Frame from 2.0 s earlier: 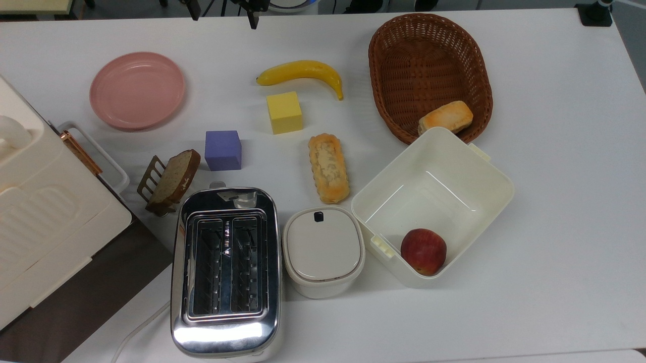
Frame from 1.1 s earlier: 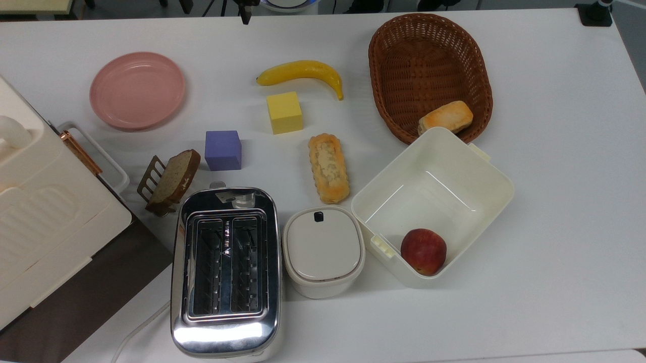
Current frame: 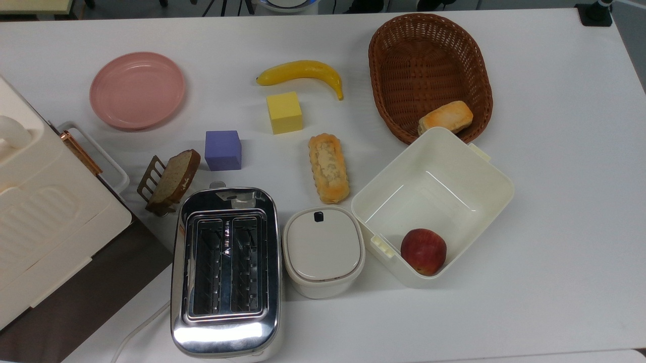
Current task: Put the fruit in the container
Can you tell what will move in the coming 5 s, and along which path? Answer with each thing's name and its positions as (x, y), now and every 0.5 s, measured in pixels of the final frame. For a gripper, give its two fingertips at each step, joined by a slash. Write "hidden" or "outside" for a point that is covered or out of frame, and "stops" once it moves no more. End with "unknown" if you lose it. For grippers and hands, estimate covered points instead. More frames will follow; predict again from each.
gripper: (199, 0)/(252, 10) outside/(249, 9) (225, 4)/(269, 19) (247, 23)/(286, 40) (256, 34)/(291, 51) (260, 42)/(290, 61) (277, 42)/(300, 67) (281, 53)/(302, 78) (284, 65)/(294, 75) (284, 66)/(293, 75) (284, 72)/(293, 80)

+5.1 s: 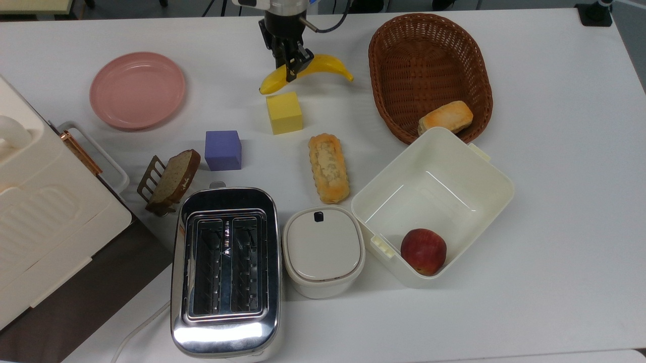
yellow banana: (304, 69) (305, 72) (335, 93) (371, 124) (405, 156) (415, 176) (406, 196) stops
gripper: (282, 70)/(291, 79) (281, 72)/(291, 81) (312, 94)/(324, 103) (332, 127)/(346, 136) (376, 166)/(393, 173) (384, 183)/(401, 190) (372, 180)/(418, 199) (353, 169)/(401, 191) (274, 41)/(325, 58) outside outside

